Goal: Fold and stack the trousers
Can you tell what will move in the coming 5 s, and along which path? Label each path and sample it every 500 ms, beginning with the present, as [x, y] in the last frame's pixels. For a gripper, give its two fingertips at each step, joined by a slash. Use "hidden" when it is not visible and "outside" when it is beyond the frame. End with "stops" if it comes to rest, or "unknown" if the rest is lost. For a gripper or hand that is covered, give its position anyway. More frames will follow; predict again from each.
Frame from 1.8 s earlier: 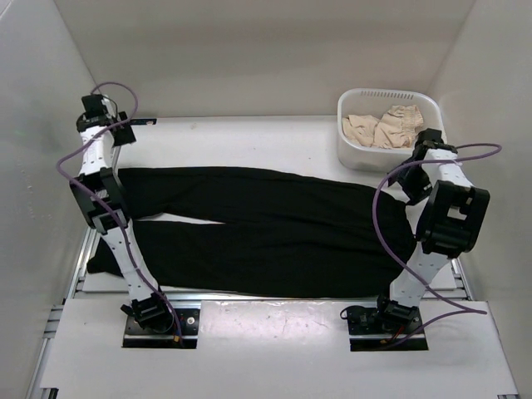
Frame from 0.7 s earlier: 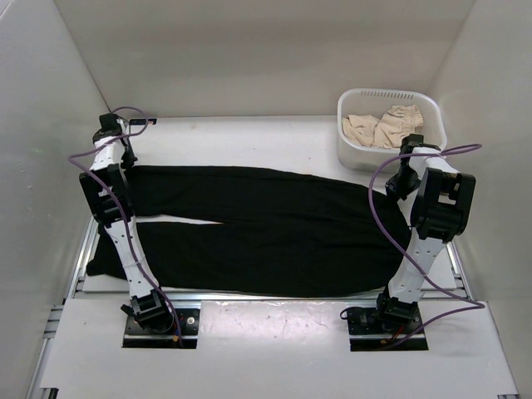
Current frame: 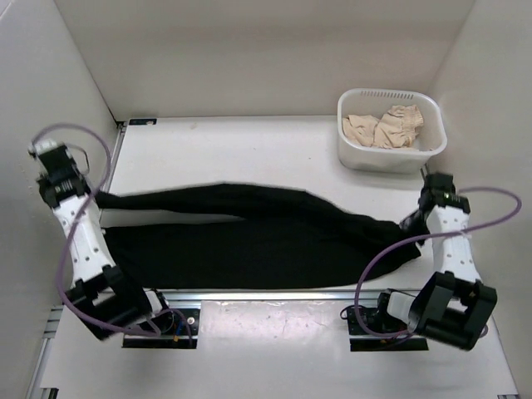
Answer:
black trousers: [249, 243] [250, 252] [252, 260] [257, 267] [261, 268] [263, 260] [266, 239] [266, 223] [264, 219] [257, 222] [248, 226]
robot's left gripper: [67, 200]/[67, 200] [65, 232]/[65, 232] [55, 266]/[55, 266] [59, 282]/[61, 280] [63, 274]/[73, 262] [118, 263]/[125, 260] [128, 226]/[134, 225] stops
robot's right gripper: [405, 240]/[405, 240] [425, 232]/[425, 232] [421, 269]/[421, 269] [421, 265]/[438, 283] [423, 241]/[440, 259] [378, 261]/[378, 261] [378, 205]/[385, 211] [396, 212]/[419, 230] [402, 207]/[413, 217] [411, 214]/[412, 215] [314, 191]/[315, 191]

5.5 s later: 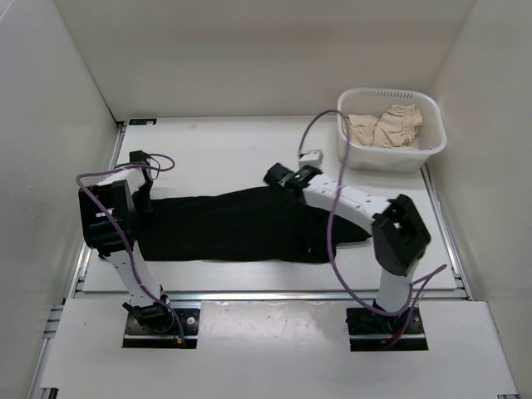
black trousers: [243, 227] [259, 223] [260, 224] [263, 224] [259, 223] [245, 225] [229, 229] [228, 229] [223, 229] stops
robot's left gripper: [131, 222]/[140, 221] [131, 222]/[139, 222] [129, 222]/[138, 222] [129, 223]/[137, 222] [129, 223]/[138, 222] [136, 221]/[145, 221] [137, 219]/[145, 220] [137, 219]/[146, 220] [135, 219]/[146, 219] [125, 202]/[145, 202] [167, 190]/[190, 192]
robot's right gripper: [323, 199]/[324, 199] [412, 200]/[414, 201] [408, 203]/[415, 206] [397, 210]/[423, 223] [400, 221]/[400, 221] [389, 198]/[391, 198] [278, 211]/[280, 211] [256, 222]/[257, 221] [213, 233]/[233, 217] [262, 198]/[287, 189] [302, 227]/[326, 232]

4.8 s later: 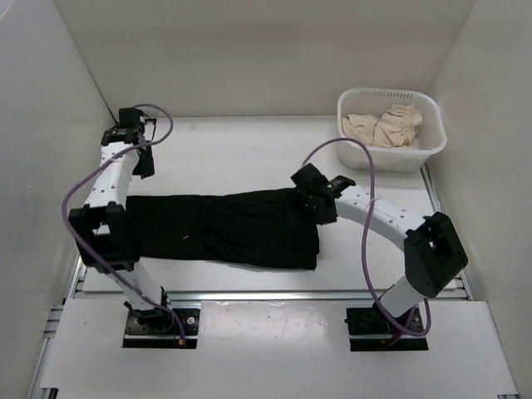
black trousers: [223, 229] [223, 229] [262, 221] [263, 225] [249, 230] [246, 227] [247, 224] [247, 224] [247, 223] [242, 218] [243, 219]
robot's left gripper: [118, 178]/[142, 177] [178, 217]/[199, 219] [151, 225]/[173, 224] [182, 224]/[199, 224] [202, 225]/[202, 225] [205, 215]/[212, 213] [175, 178]/[193, 180] [226, 220]/[244, 232] [229, 199]/[229, 199] [199, 185]/[200, 185] [158, 170]/[182, 168]
robot's right gripper: [294, 225]/[319, 222] [296, 226]/[310, 230] [339, 199]/[339, 199] [247, 191]/[247, 191] [236, 214]/[236, 214] [196, 234]/[216, 219] [260, 181]/[287, 175] [281, 226]/[302, 231] [286, 242]/[290, 243] [282, 240]/[284, 240] [282, 223]/[298, 228]

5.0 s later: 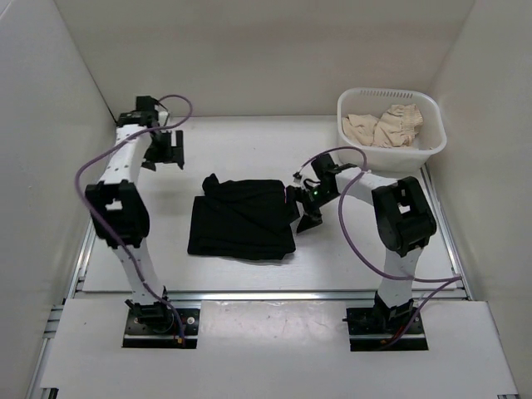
robot's left gripper: [160, 170]/[184, 168] [188, 230]/[208, 227] [199, 237]/[211, 235] [196, 240]/[211, 237] [209, 244]/[209, 244] [191, 237]/[191, 237] [182, 245]/[196, 244] [190, 186]/[206, 185] [217, 188]/[217, 188] [212, 179]/[216, 179] [179, 172]/[202, 171]
robot's right gripper: [281, 226]/[296, 231] [276, 182]/[293, 189] [269, 187]/[284, 197] [270, 189]/[286, 200] [273, 196]/[277, 198] [287, 192]/[287, 192] [279, 189]/[295, 200] [280, 186]/[300, 192] [291, 244]/[304, 248] [296, 247]/[296, 247] [309, 206]/[330, 210]

